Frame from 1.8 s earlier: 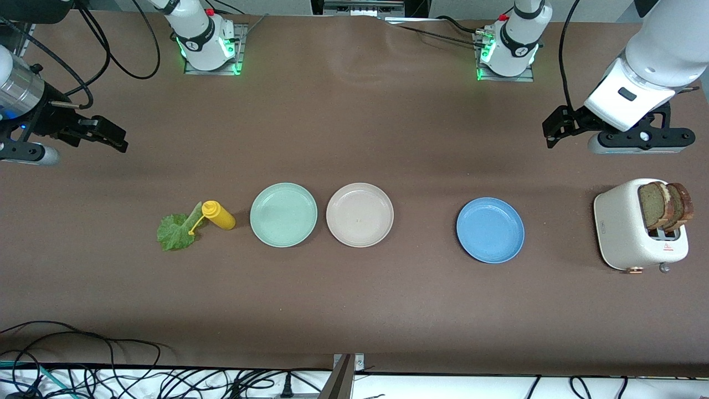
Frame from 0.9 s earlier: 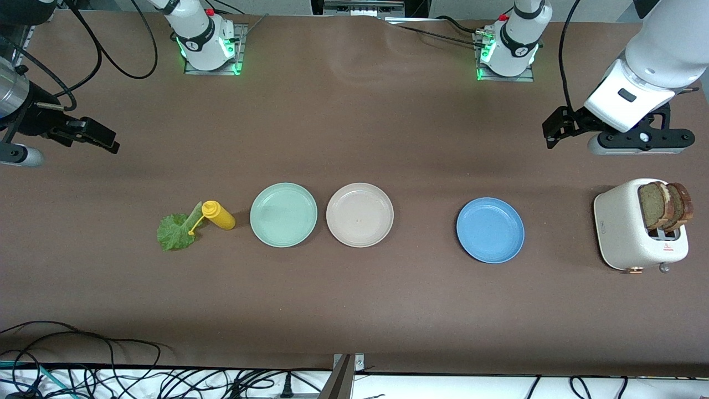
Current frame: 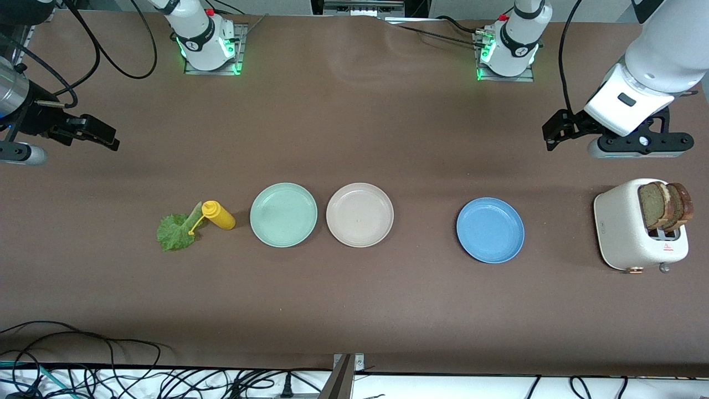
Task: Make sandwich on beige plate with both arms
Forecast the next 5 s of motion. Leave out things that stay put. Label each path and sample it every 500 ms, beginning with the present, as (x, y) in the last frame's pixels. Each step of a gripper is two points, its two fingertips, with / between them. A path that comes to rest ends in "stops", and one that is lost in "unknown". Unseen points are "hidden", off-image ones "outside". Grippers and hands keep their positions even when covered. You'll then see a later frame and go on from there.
robot's left gripper: (550, 146)/(597, 145) (549, 146)/(596, 146) (559, 149)/(605, 147) (565, 150)/(610, 148) (565, 150)/(610, 148) (564, 150)/(609, 148) (564, 150)/(609, 148) (566, 149)/(611, 147) (568, 149)/(614, 147) (566, 151)/(612, 149) (574, 161)/(618, 159)
robot's right gripper: (72, 142)/(115, 147) (74, 143)/(116, 148) (75, 142)/(117, 147) (75, 140)/(117, 146) (74, 139)/(116, 145) (73, 141)/(113, 149) (72, 142)/(112, 149) (73, 142)/(113, 149) (83, 147)/(123, 154) (89, 163)/(125, 172) (102, 181)/(134, 191)

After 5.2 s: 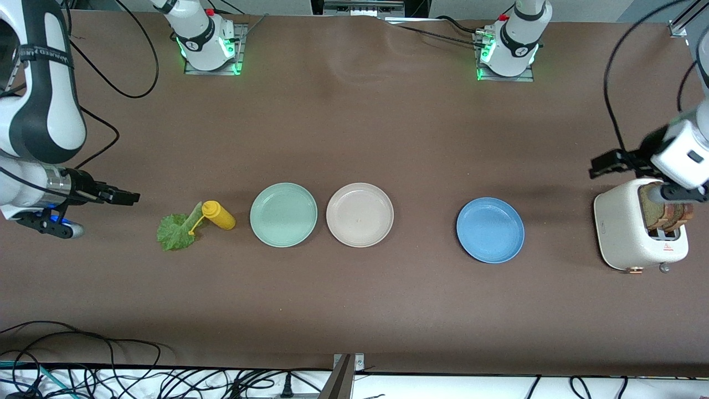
green lettuce leaf: (178, 229) (178, 229) (178, 229) (178, 229) (178, 229) (178, 229) (178, 229) (179, 230) (178, 236) (157, 233) (131, 222)
bread slice: (656, 205) (656, 205) (656, 205) (656, 205) (656, 205) (656, 205) (655, 207) (665, 209) (582, 223) (444, 208) (376, 200)
robot's left gripper: (593, 175)/(635, 174) (620, 192)/(662, 191) (641, 204)/(684, 206) (640, 207)/(678, 209) (633, 198)/(670, 200) (637, 198)/(661, 199) (656, 199)/(661, 199) (676, 192)/(680, 193) (591, 195)/(595, 196) (457, 186)/(460, 188) (388, 188)/(390, 190)
robot's right gripper: (105, 187)/(136, 198) (118, 198)/(147, 210) (122, 201)/(151, 213) (139, 212)/(164, 225) (153, 218)/(176, 233) (168, 222)/(188, 239) (173, 221)/(192, 239) (179, 221)/(195, 237) (184, 229)/(187, 232) (160, 226)/(162, 227) (134, 215)/(136, 216)

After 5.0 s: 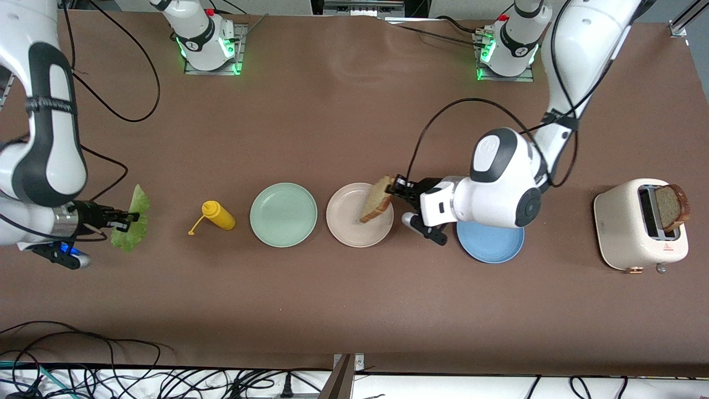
green lettuce leaf: (131, 222) (164, 204) (217, 197) (250, 205) (282, 219) (313, 230) (335, 231) (355, 228) (360, 229) stops
bread slice: (376, 199) (355, 205) (361, 213) (365, 218) stops
robot's left gripper: (388, 188)/(390, 189) (367, 197)/(368, 198) (377, 208)/(380, 211) (404, 219)/(415, 231) (442, 232)/(461, 248) (477, 231)/(510, 243) (513, 191)/(556, 203) (571, 147)/(619, 159) (563, 134)/(610, 145) stops
robot's right gripper: (134, 215)/(136, 216) (166, 196)/(168, 197) (224, 187)/(227, 188) (259, 196)/(261, 197) (292, 212)/(294, 214) (322, 223)/(324, 225) (345, 226)/(346, 228) (363, 225)/(364, 227) (358, 216)/(366, 230) (333, 205)/(345, 232) (273, 198)/(295, 225)

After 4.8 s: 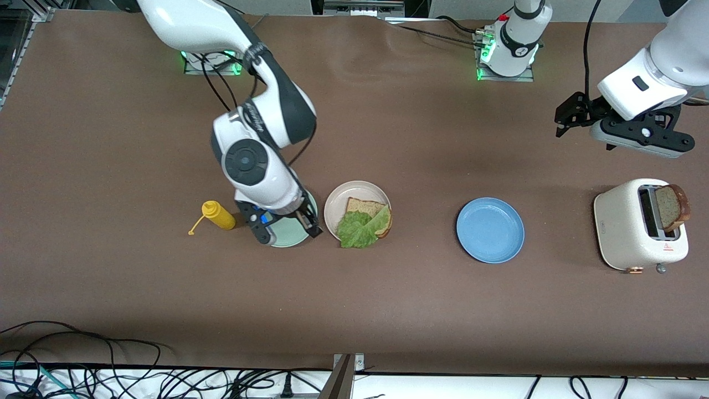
robot's left gripper: (560, 133)/(606, 145) (566, 134)/(613, 146) (565, 134)/(612, 146) (588, 133)/(633, 141) (622, 156)/(667, 157) (631, 164)/(675, 163) (615, 164)/(659, 163) (601, 161)/(645, 162) stops
robot's right gripper: (297, 200)/(315, 228) (227, 203)/(256, 223) (179, 194)/(214, 202) (161, 201)/(196, 193) (152, 205)/(185, 189) (156, 207)/(183, 185) (173, 213)/(193, 187) (192, 215)/(208, 189) (205, 219)/(220, 193) (214, 225)/(228, 199) (223, 224)/(233, 204)

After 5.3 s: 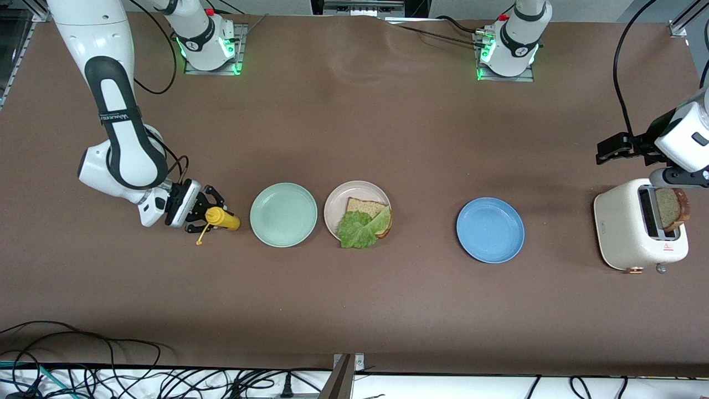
yellow mustard bottle: (222, 218) (224, 226) (240, 227) (277, 212) (299, 198) (308, 195) (317, 197) (320, 198) (317, 198) (305, 200) (271, 207)
robot's right gripper: (226, 226)/(231, 215) (226, 230)/(229, 224) (238, 231)/(242, 226) (269, 214)/(273, 210) (292, 197)/(297, 194) (302, 192)/(307, 189) (311, 199)/(315, 196) (313, 199)/(317, 196) (311, 198)/(314, 194) (307, 200)/(310, 197) (272, 205)/(277, 201)

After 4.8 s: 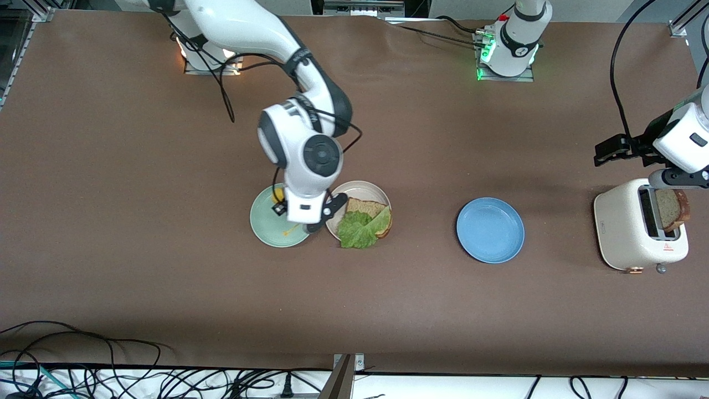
yellow mustard bottle: (288, 203) (245, 213) (214, 218) (216, 226) (222, 228) (223, 227) (221, 223) stops
robot's left gripper: (597, 161)/(642, 162) (594, 163)/(638, 161) (591, 162)/(635, 162) (590, 162)/(634, 162) (591, 163)/(635, 162) (600, 168)/(646, 167) (606, 170)/(653, 167) (655, 181)/(703, 181) (680, 192)/outside (669, 204)/(707, 205) (657, 205)/(684, 205)
robot's right gripper: (287, 205)/(292, 201) (245, 210)/(251, 206) (210, 215)/(214, 210) (217, 226)/(220, 221) (226, 230)/(228, 225) (228, 230)/(231, 222) (216, 236)/(228, 211) (193, 228)/(205, 204) (173, 208)/(190, 188) (138, 189)/(166, 180) (112, 178)/(145, 178)

